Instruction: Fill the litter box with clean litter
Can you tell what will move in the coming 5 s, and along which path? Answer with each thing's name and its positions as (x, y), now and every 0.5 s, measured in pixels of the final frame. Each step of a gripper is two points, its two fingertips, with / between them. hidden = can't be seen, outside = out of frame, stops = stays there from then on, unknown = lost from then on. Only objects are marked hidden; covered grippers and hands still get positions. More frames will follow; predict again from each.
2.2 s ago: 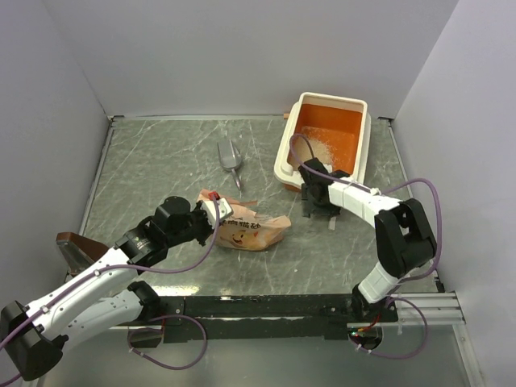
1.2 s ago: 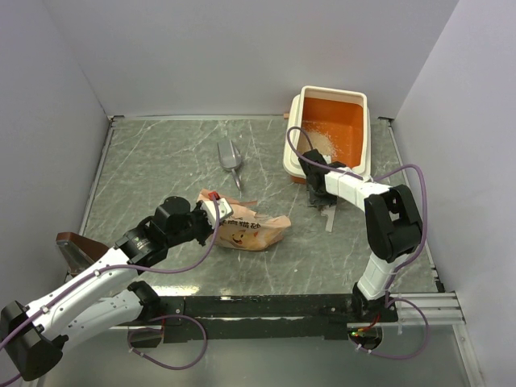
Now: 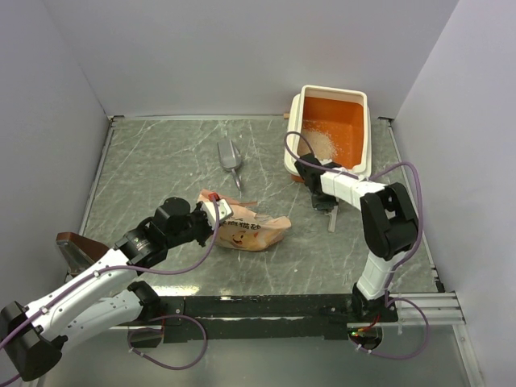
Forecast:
peach cat litter bag: (243, 225) (243, 225) (245, 215) (243, 212) stops
long piano-pattern bag clip: (332, 217) (318, 216) (310, 196) (286, 206) (272, 215) (265, 223) (260, 227) (259, 228) (257, 229) stops
robot's left gripper: (223, 222)/(223, 222) (222, 222)/(223, 223) (233, 202)/(237, 209) (252, 208)/(254, 216) (252, 207)/(252, 216) (251, 207)/(249, 216) (249, 207)/(247, 217) (248, 213)/(248, 213) (248, 213)/(248, 213) (246, 213)/(246, 213) (243, 214)/(243, 214)
robot's right gripper: (330, 210)/(330, 210) (319, 210)/(319, 210) (314, 196)/(314, 196) (294, 205)/(294, 205) (285, 214)/(285, 214) (279, 225)/(279, 225) (275, 224)/(275, 224) (272, 225)/(272, 225) (282, 234)/(284, 213) (274, 235)/(275, 210) (265, 234)/(264, 209)

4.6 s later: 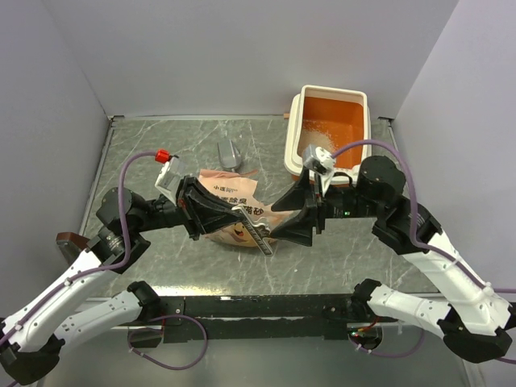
peach cat litter bag: (243, 211) (243, 211) (243, 211) (243, 211) (243, 211) (244, 213) (245, 218) (245, 224) (241, 228) (238, 233) (238, 233)
long piano-pattern bag clip: (254, 230) (252, 229) (250, 229) (258, 220) (277, 214) (281, 228) (279, 228) (273, 224) (262, 222) (250, 221) (249, 221)
robot's left gripper: (245, 214)/(245, 214) (243, 214)/(243, 214) (243, 206)/(243, 218) (230, 192)/(238, 222) (224, 194)/(242, 218) (228, 199)/(241, 226) (228, 201)/(238, 222) (230, 219)/(230, 219) (219, 231)/(219, 231) stops
robot's right gripper: (270, 233)/(271, 208) (264, 235)/(263, 211) (256, 224)/(256, 224) (268, 213)/(268, 213) (286, 209)/(286, 209) (289, 224)/(289, 224) (290, 230)/(290, 230) (283, 212)/(283, 212) (272, 207)/(272, 207) (258, 215)/(258, 215) (255, 214)/(255, 214)

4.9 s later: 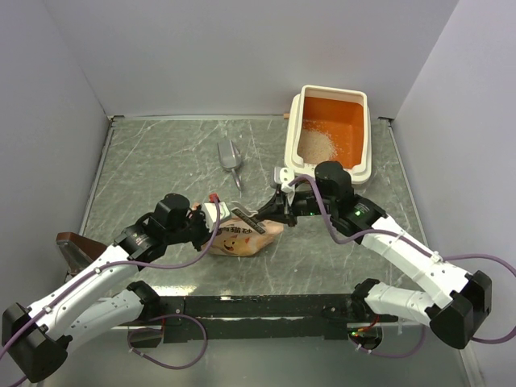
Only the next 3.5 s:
peach cat litter bag: (238, 233) (237, 234) (235, 234) (232, 234) (230, 235) stops
long piano-pattern bag clip: (249, 219) (248, 225) (248, 229) (246, 230) (244, 231) (242, 230) (241, 227) (245, 224)
robot's left gripper: (221, 232)/(221, 232) (221, 232)/(221, 232) (221, 231)/(221, 231) (220, 231)/(220, 231) (217, 231)/(217, 231) (215, 231)/(215, 231) (216, 230)/(216, 230) (217, 202)/(228, 216)
robot's right gripper: (256, 214)/(256, 214) (254, 221)/(254, 221) (252, 223)/(252, 223) (250, 226)/(250, 226) (245, 226)/(245, 226) (241, 242)/(243, 215) (246, 242)/(250, 211) (267, 198)/(290, 178)

